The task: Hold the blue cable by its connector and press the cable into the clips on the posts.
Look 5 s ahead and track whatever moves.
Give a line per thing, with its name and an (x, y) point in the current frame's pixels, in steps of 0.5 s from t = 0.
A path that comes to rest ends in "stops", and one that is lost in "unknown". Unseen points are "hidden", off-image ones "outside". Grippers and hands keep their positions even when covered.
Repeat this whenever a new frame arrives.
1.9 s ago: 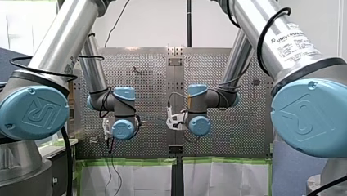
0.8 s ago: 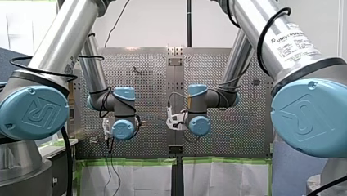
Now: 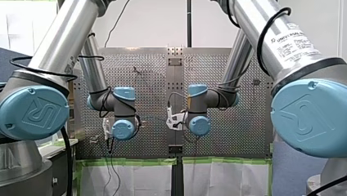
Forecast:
blue cable: (130, 138) (130, 138) (130, 138) (130, 138) (130, 138) (130, 138) (129, 141) (128, 141) (128, 139) (128, 135) (126, 130)
robot's left gripper: (136, 119) (136, 119) (136, 119) (136, 119) (136, 119) (136, 120) (132, 132) (132, 132) (135, 125) (139, 116) (136, 107)
robot's right gripper: (185, 116) (185, 116) (185, 116) (185, 116) (185, 116) (185, 116) (185, 116) (186, 115) (187, 120) (186, 116) (179, 96)

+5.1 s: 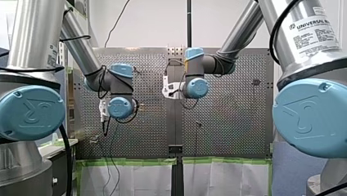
blue cable: (125, 129) (123, 124) (122, 119) (121, 117) stops
robot's left gripper: (135, 105) (134, 87) (129, 79) (126, 79) (127, 75) (128, 68) (128, 71) stops
robot's right gripper: (179, 93) (178, 88) (176, 82) (173, 75) (171, 72) (171, 69) (171, 71) (165, 68) stops

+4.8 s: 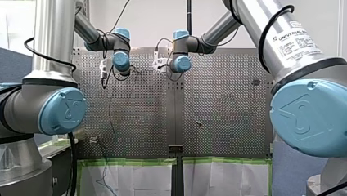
robot's right gripper: (165, 68) (166, 71) (166, 72) (168, 74) (172, 73) (172, 73) (172, 74) stops

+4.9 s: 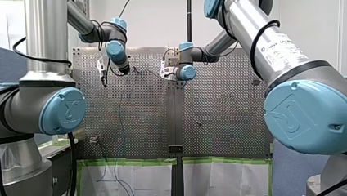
robot's left gripper: (127, 69) (133, 65) (134, 64) (137, 61) (144, 64) (151, 64) (145, 65) (145, 72) (145, 70) stops

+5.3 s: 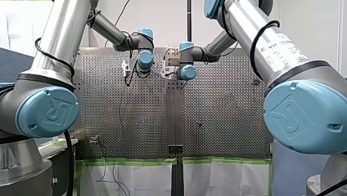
blue cable: (125, 120) (127, 119) (126, 116) (126, 113) (129, 111) (131, 110) (133, 108) (134, 107) (136, 106) stops
robot's left gripper: (146, 69) (146, 67) (153, 77) (156, 89) (158, 91) (163, 95) (170, 103) (176, 102) (180, 116) (182, 120) (185, 121)
robot's right gripper: (172, 75) (175, 77) (180, 86) (189, 97) (193, 99) (196, 101) (203, 108) (210, 116) (214, 116) (219, 124) (223, 126)

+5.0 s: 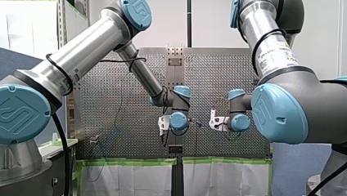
blue cable: (138, 106) (140, 106) (142, 106) (144, 106) (146, 105) stops
robot's left gripper: (185, 121) (186, 125) (190, 126) (192, 129) (194, 127) (194, 124) (192, 124) (192, 126) (192, 128) (191, 127) (191, 124)
robot's right gripper: (223, 126) (223, 127) (227, 127) (227, 125) stops

